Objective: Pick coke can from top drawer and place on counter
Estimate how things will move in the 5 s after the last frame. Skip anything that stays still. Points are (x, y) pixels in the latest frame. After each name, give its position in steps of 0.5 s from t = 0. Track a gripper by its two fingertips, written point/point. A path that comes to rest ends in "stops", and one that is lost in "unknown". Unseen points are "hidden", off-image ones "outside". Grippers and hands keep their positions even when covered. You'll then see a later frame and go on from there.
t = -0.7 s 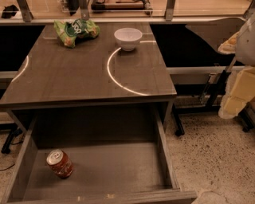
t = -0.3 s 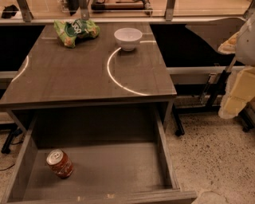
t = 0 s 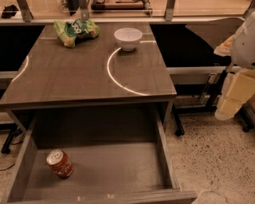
red coke can: (60, 164) (60, 164) (60, 164) (60, 164) (60, 164) (60, 164) (60, 164) (60, 164) (60, 163) (61, 161) (74, 151)
robot gripper: (220, 117)/(215, 52) (182, 136)/(179, 78) (156, 146)/(155, 91) (138, 153)/(139, 101) (120, 166)/(125, 116) (97, 172)/(103, 123) (74, 177)/(82, 129) (55, 182)/(65, 134) (51, 177)/(61, 141) (50, 169)/(59, 146) (64, 158)/(73, 136)

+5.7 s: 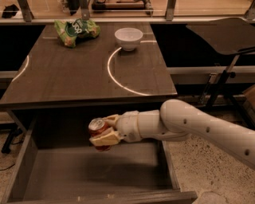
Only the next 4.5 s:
red coke can: (100, 134) (109, 130) (102, 118) (88, 101) (80, 81) (79, 65) (86, 64) (93, 65) stops
robot gripper: (91, 140)/(101, 119) (100, 135)/(110, 115) (92, 123)/(103, 101) (78, 109)/(88, 84) (70, 88)/(80, 63) (69, 70)/(79, 48) (77, 68)/(88, 49) (85, 72)/(97, 53) (88, 84)/(103, 49) (98, 81)/(117, 39)

